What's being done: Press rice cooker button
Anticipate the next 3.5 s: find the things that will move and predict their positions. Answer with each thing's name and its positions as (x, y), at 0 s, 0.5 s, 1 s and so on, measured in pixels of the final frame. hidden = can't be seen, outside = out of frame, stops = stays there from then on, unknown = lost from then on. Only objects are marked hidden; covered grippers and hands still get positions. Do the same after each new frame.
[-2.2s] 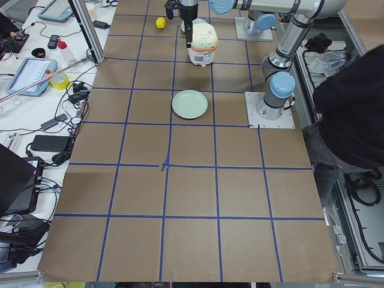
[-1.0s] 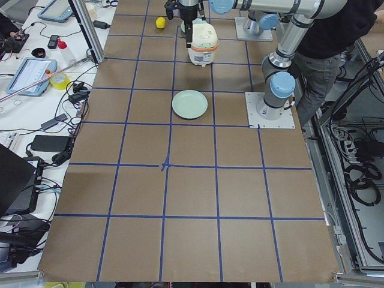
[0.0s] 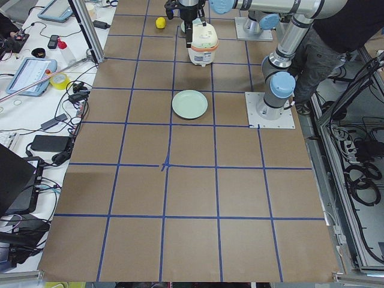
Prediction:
white rice cooker lid: (203, 35) (204, 31) (205, 27) stops

